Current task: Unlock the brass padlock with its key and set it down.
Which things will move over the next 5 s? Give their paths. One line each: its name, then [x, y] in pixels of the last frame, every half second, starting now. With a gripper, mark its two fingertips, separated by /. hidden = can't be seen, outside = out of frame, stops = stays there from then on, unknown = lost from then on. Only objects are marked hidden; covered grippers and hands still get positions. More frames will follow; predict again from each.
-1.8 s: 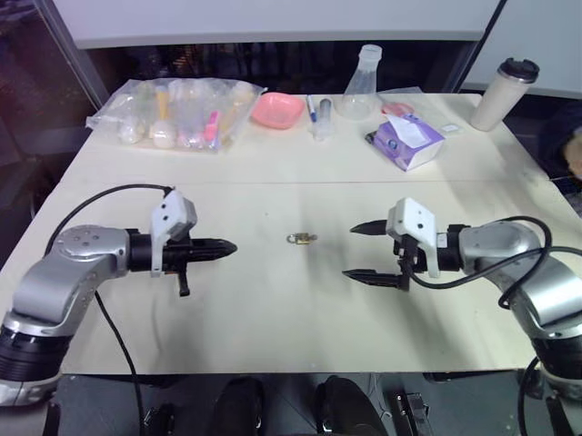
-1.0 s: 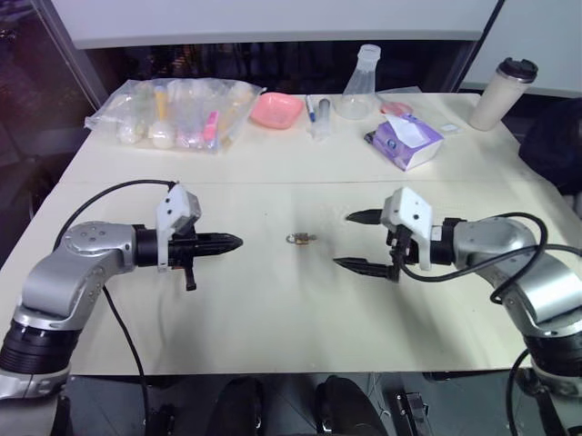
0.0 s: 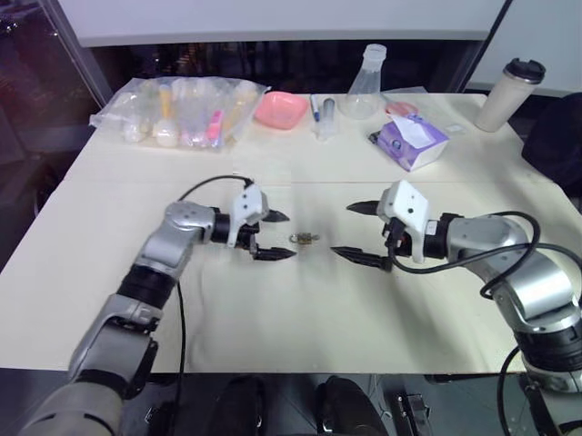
brass padlock: [301, 239] [305, 239] [298, 232] [292, 225] [290, 227] [290, 223] [290, 220] [292, 216] [293, 212] stops
small silver key: [316, 237] [319, 238] [312, 232] [305, 225] [305, 228] [306, 224] [307, 222] [309, 218] [310, 214] [307, 212] [305, 213]
left gripper: [290, 219]/[296, 253] [306, 225]/[309, 256] [301, 223]/[303, 244] [296, 221]/[297, 233] [296, 222]/[296, 235] [296, 218]/[296, 231] [297, 214]/[297, 228] [298, 210]/[299, 224] [299, 206]/[300, 221] stops
right gripper: [346, 208]/[330, 248] [350, 212]/[330, 252] [337, 207]/[324, 249] [325, 202]/[317, 247] [315, 200]/[310, 233] [308, 211]/[306, 227] [304, 220]/[304, 223] [305, 216]/[305, 219] [305, 212]/[305, 215] [303, 211]/[303, 213] [300, 211]/[300, 214]

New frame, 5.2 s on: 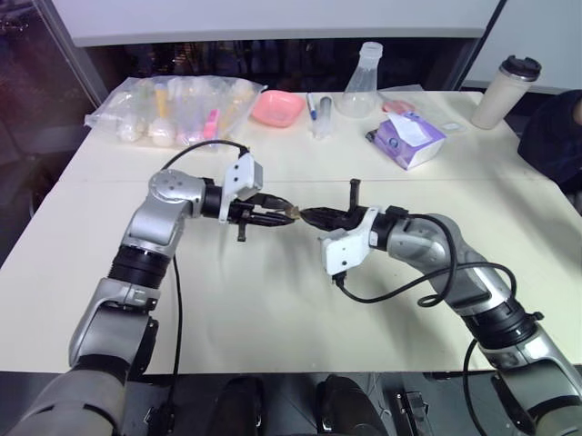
left gripper: [294, 206]/[295, 221] [295, 206]/[296, 221] [299, 206]/[300, 221] [296, 197]/[298, 221] [286, 181]/[290, 210] [281, 186]/[283, 195] [286, 205]/[286, 207] [286, 198]/[286, 201] [289, 192]/[289, 195] [285, 197]/[285, 200] [286, 201]/[286, 204]
right gripper: [299, 213]/[299, 215] [300, 205]/[301, 225] [294, 192]/[297, 220] [292, 205]/[290, 211] stops

